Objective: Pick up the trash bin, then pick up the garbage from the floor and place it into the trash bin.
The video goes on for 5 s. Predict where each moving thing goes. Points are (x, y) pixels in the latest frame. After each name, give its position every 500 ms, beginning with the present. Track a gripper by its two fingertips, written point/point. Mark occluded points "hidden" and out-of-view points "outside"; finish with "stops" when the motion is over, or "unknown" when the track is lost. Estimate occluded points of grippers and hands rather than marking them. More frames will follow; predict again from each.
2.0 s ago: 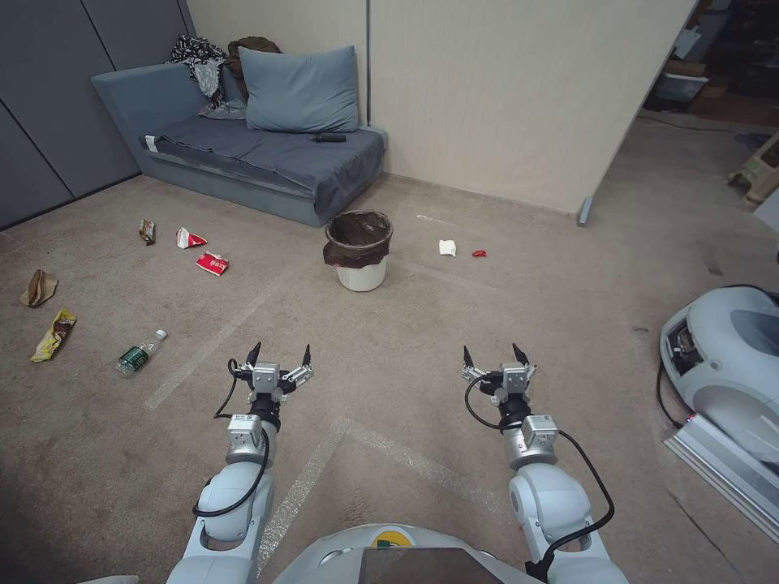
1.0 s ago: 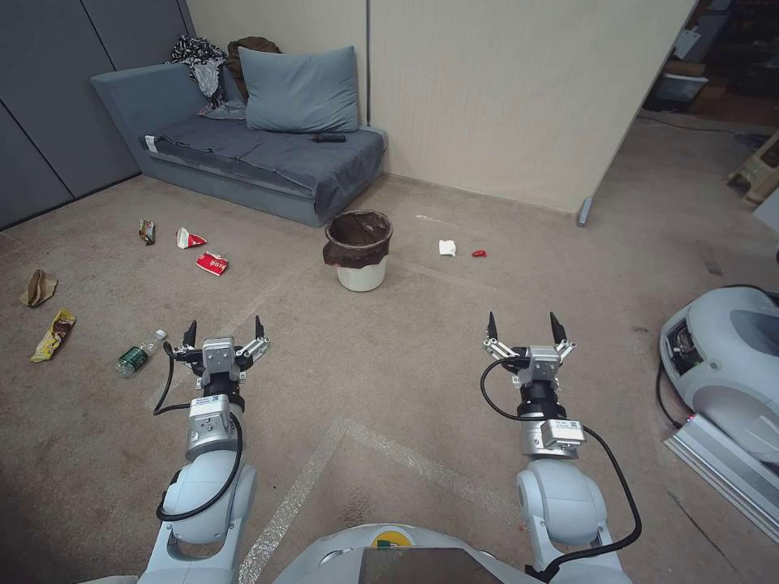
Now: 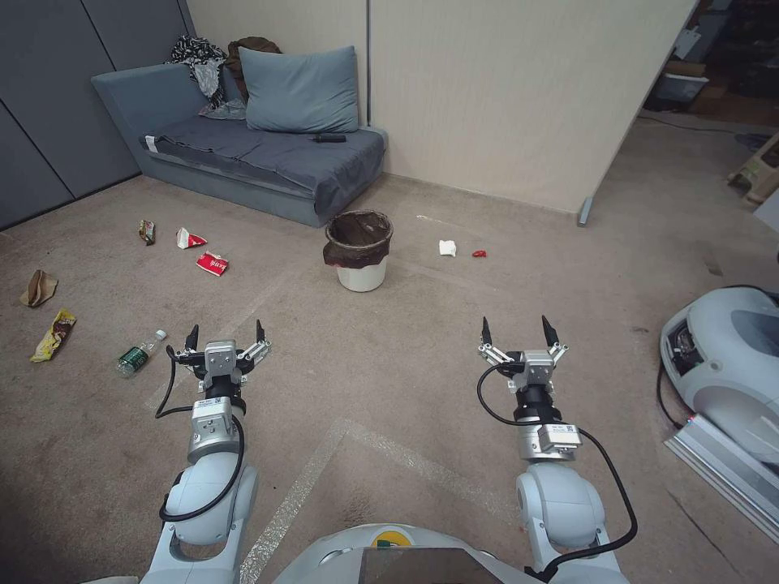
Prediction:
white trash bin with dark liner: (359, 251) (358, 262) (357, 275) (357, 288) (355, 305) (353, 324) (351, 346) (349, 375) (348, 384) stops
small red wrapper: (480, 253) (483, 263) (488, 274) (493, 286) (499, 299) (504, 315) (506, 324) hidden hidden hidden hidden
crumpled white tissue: (447, 247) (450, 257) (453, 267) (456, 279) (461, 292) (465, 307) (468, 324) (473, 345) (475, 352) stops
robot's left gripper: (198, 325)/(259, 319) (201, 325)/(261, 320) (204, 325)/(264, 320) (206, 325)/(266, 320) (210, 324)/(270, 320) (213, 324)/(273, 321) (217, 325)/(276, 323) (225, 328)/(283, 327) (229, 330)/(287, 329) (257, 340)/(310, 336) (285, 365)/(331, 360)

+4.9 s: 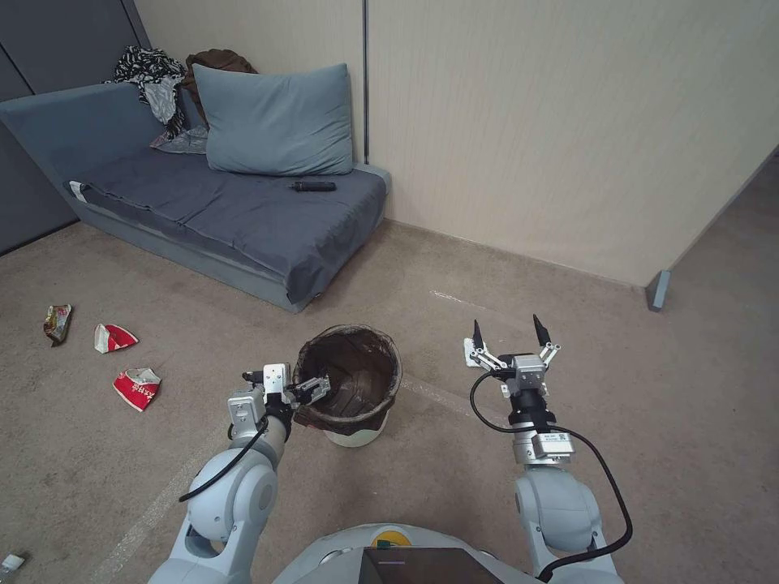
white trash bin with dark liner: (348, 384) (348, 384) (348, 384) (348, 384) (347, 381) (346, 376) (345, 371) (347, 363) (344, 358) stops
crumpled white tissue: (476, 353) (476, 353) (476, 353) (476, 353) (476, 353) (476, 353) (476, 353) (476, 353) (476, 353) (473, 352) (456, 347)
robot's left gripper: (282, 359)/(330, 356) (287, 381)/(330, 373) (286, 388)/(326, 376) (302, 389)/(326, 381) (311, 388)/(313, 388) (309, 393)/(310, 392) (304, 390)/(305, 390) (289, 344)/(289, 344) (287, 336)/(287, 336) stops

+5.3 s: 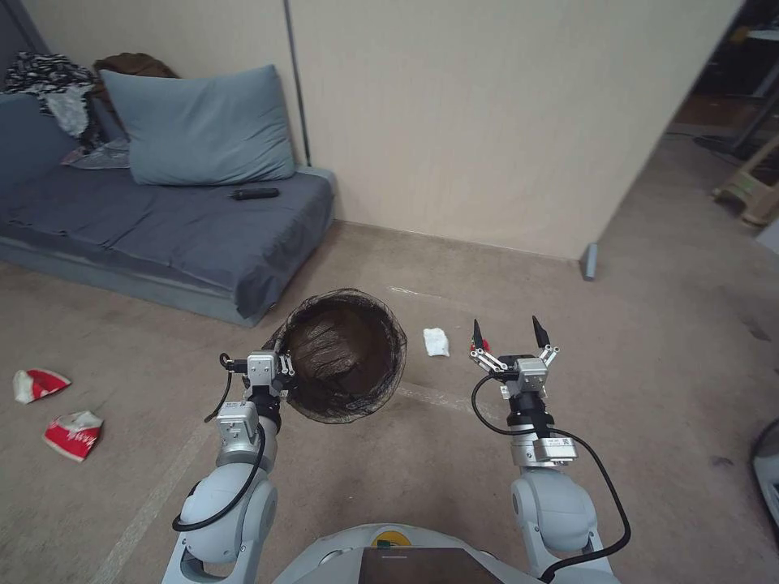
white trash bin with dark liner: (342, 356) (342, 353) (332, 349) (329, 347) (329, 346) (328, 346) (326, 346) (323, 342) (322, 338) (321, 334) (320, 330)
small red wrapper: (481, 346) (426, 332) (424, 332) (424, 337) (424, 343) (425, 352) (427, 364) stops
crumpled white tissue: (436, 342) hidden hidden hidden (383, 352) (383, 359) (383, 371) stops
robot's left gripper: (288, 336)/(288, 336) (288, 333)/(289, 333) (278, 330)/(278, 330) (275, 328)/(275, 328) (274, 328)/(274, 328) (274, 328)/(274, 328) (273, 327)/(273, 327) (266, 322)/(266, 322) (257, 306)/(257, 306) (257, 304)/(257, 304) (267, 313)/(267, 313)
robot's right gripper: (530, 318)/(475, 321) (530, 319)/(475, 322) (528, 318)/(473, 322) (527, 318)/(472, 322) (526, 319)/(471, 323) (525, 319)/(471, 323) (522, 319)/(467, 324) (517, 313)/(463, 320) (513, 300)/(462, 310) (490, 292)/(446, 299) (454, 312)/(417, 318)

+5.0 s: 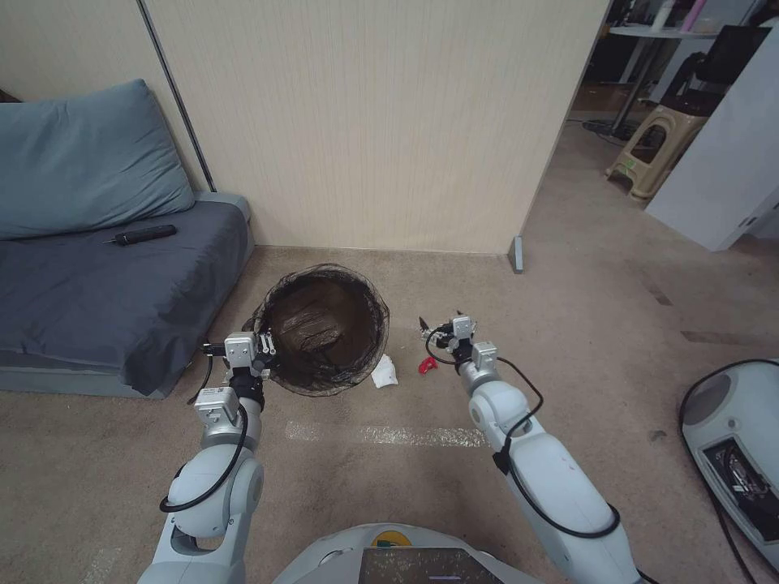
robot's right gripper: (454, 312)/(417, 318) (436, 346)/(403, 350) (443, 356)/(412, 360) (444, 347)/(412, 350) (444, 350)/(413, 353) (444, 354)/(413, 358) (445, 357)/(415, 361) (443, 357)/(415, 361) (436, 355)/(415, 359) (432, 362)/(428, 362) (431, 362)/(429, 362)

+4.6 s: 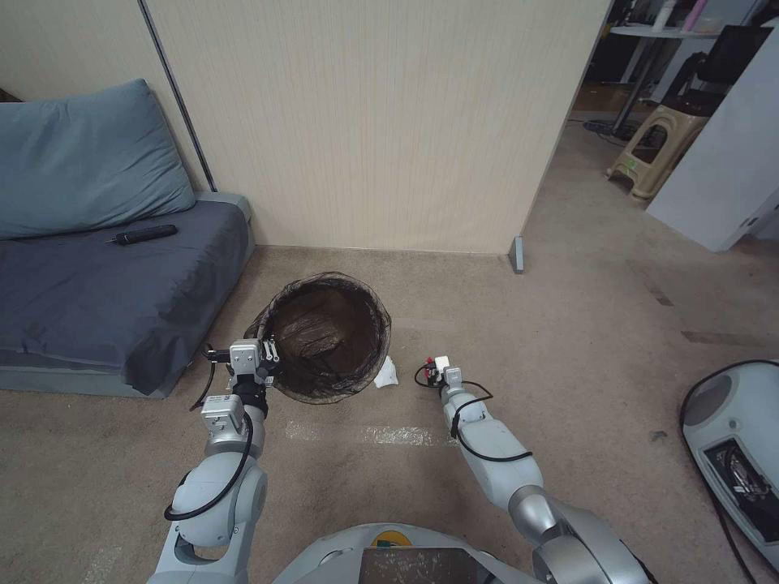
white trash bin with dark liner: (324, 338) (325, 337) (325, 337) (324, 338) (322, 341) (328, 349) (348, 359) (354, 361) stops
small red wrapper: (430, 365) (431, 365) (431, 365) (432, 364) (443, 354) (460, 309) (418, 280) (376, 297) (346, 323) (342, 339) hidden
robot's left gripper: (270, 319)/(270, 319) (271, 319)/(271, 319) (271, 319)/(271, 319) (271, 319)/(271, 319) (270, 324)/(270, 324) (275, 334)/(275, 333) (299, 345)/(299, 345) (306, 347)/(306, 347) stops
robot's right gripper: (431, 363)/(429, 363) (431, 362)/(429, 362) (431, 361)/(430, 361) (431, 361)/(431, 361) (439, 356)/(439, 356) (466, 306)/(466, 306) (438, 267)/(438, 267) (351, 290)/(351, 291) (346, 315)/(346, 315) (346, 324)/(346, 324) (360, 322)/(333, 343)

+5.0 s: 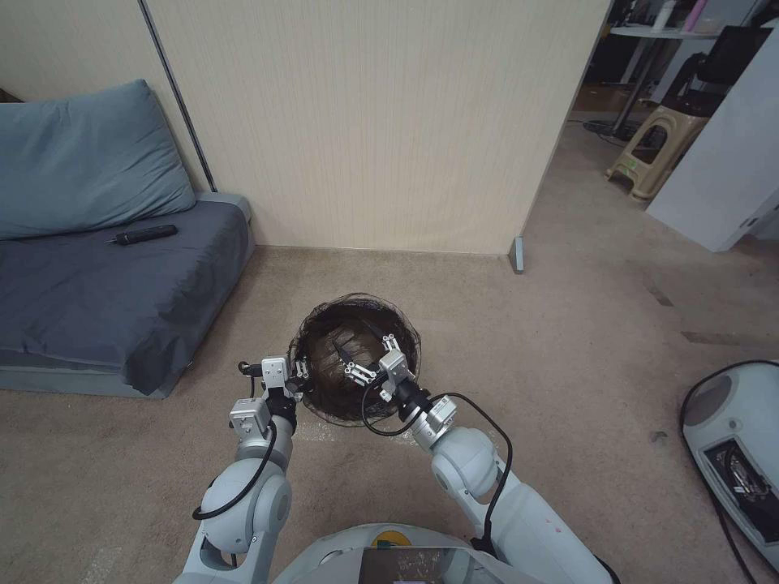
white trash bin with dark liner: (355, 360) (335, 348) (310, 341) (298, 336) (299, 336) (299, 337) (300, 337) (303, 339) stops
small red wrapper: hidden (341, 361) (315, 354) (303, 349) (304, 350) (304, 350) stops
robot's left gripper: (306, 344)/(306, 344) (303, 342)/(303, 342) (266, 332)/(266, 332) (241, 326)/(241, 326) (239, 326)/(240, 326) (238, 327)/(238, 327) (242, 328)/(242, 328) (246, 331)/(246, 331) stops
robot's right gripper: (360, 322)/(333, 343) (369, 311)/(328, 341) (426, 267)/(375, 286) (449, 288)/(408, 291) (419, 304)/(383, 308) (399, 322)/(366, 328) (396, 343)/(366, 352) (399, 351)/(369, 360) (393, 355)/(364, 366) (389, 358)/(361, 370) (394, 364)/(370, 374)

